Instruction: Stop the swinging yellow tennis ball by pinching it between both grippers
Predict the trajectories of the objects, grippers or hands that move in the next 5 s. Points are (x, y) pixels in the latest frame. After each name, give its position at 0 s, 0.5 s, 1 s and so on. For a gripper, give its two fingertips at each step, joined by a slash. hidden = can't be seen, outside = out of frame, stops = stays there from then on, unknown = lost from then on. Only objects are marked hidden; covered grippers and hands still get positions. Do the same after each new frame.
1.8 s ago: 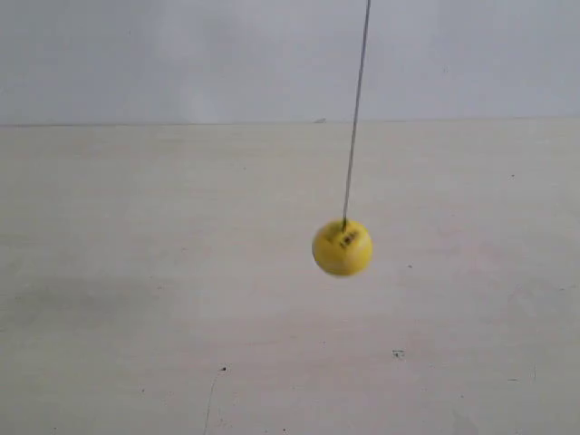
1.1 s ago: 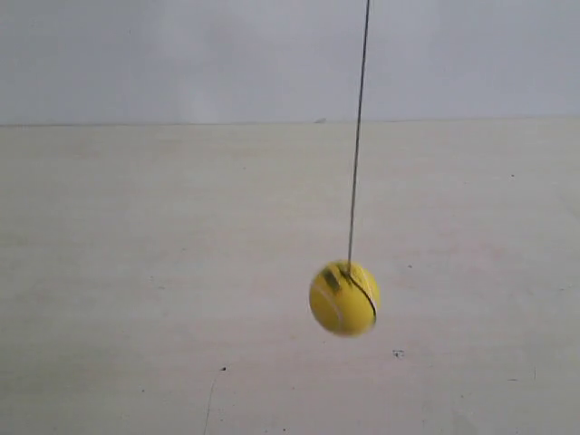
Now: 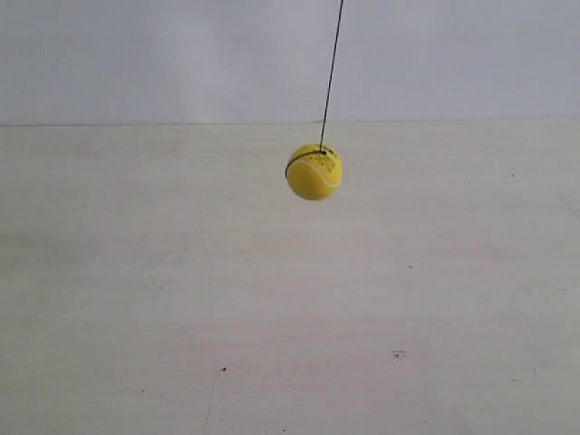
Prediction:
yellow tennis ball: (314, 172) (412, 408) (393, 374) (375, 341) (358, 262) (336, 232) (412, 369) (330, 266) (366, 275) (345, 280) (346, 291)
robot's left gripper: outside outside (59, 161)/(63, 164) (125, 241)/(127, 245) (157, 266)/(158, 270) (170, 277)/(170, 281) (201, 290)/(201, 295) (216, 298)/(216, 302) (225, 273)/(224, 277) (253, 290)/(252, 295) (258, 282)/(257, 286)
robot's right gripper: outside outside (524, 177)/(524, 177) (473, 226)/(473, 226) (433, 271)/(433, 271) (418, 286)/(418, 286) (410, 283)/(410, 283) (406, 293)/(406, 293) (403, 282)/(403, 282) (397, 283)/(397, 283) (380, 281)/(380, 281)

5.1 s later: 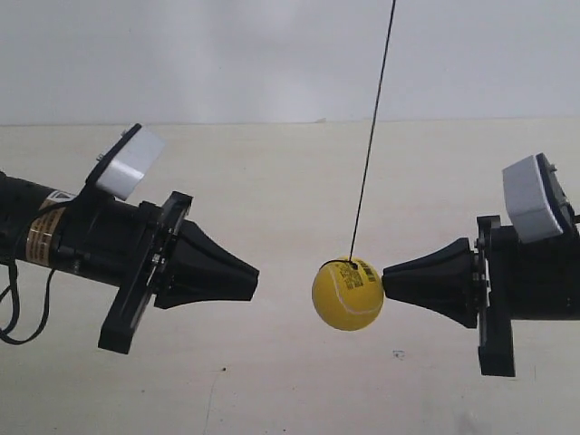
yellow tennis ball: (348, 294) (349, 282) (349, 282) (349, 289) (350, 296) (350, 296) (351, 296) (358, 292) (371, 284) (362, 283) (355, 280)
robot's left gripper: (259, 284)/(259, 288) (294, 301)/(293, 305) (304, 286)/(303, 290) (312, 279)/(312, 283) (319, 286)/(318, 290) (319, 286)/(318, 290) (317, 290)/(317, 294) (300, 281)/(300, 285) (291, 273)/(291, 277) (265, 166)/(265, 170) outside
robot's right gripper: (380, 283)/(380, 283) (379, 283)/(379, 283) (379, 282)/(379, 282) (379, 282)/(379, 282) (380, 282)/(380, 282) (380, 282)/(380, 282) (381, 283)/(381, 283) (383, 283)/(383, 283) (418, 247)/(418, 247) (451, 142)/(451, 142) outside

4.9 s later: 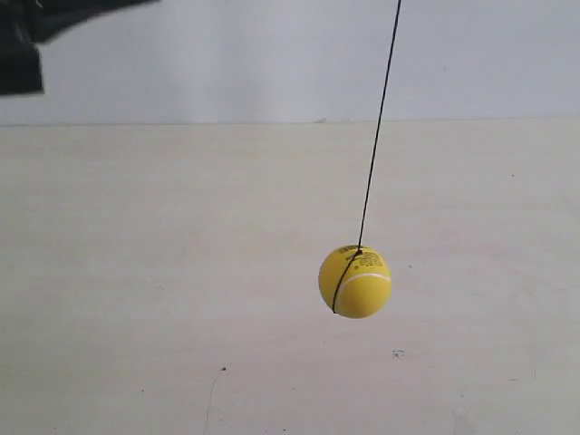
yellow tennis ball: (354, 282) (359, 274) (363, 268) (363, 270) (362, 273) (359, 279) (367, 285) (356, 294) (351, 302) (360, 310) (368, 317)

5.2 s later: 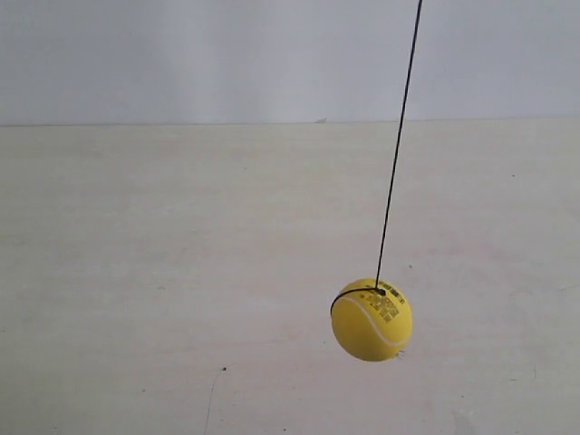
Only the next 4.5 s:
yellow tennis ball: (372, 320) (369, 324) (367, 329) (360, 294) (361, 321) (362, 330) (363, 331) (356, 315) (351, 286) (357, 292)

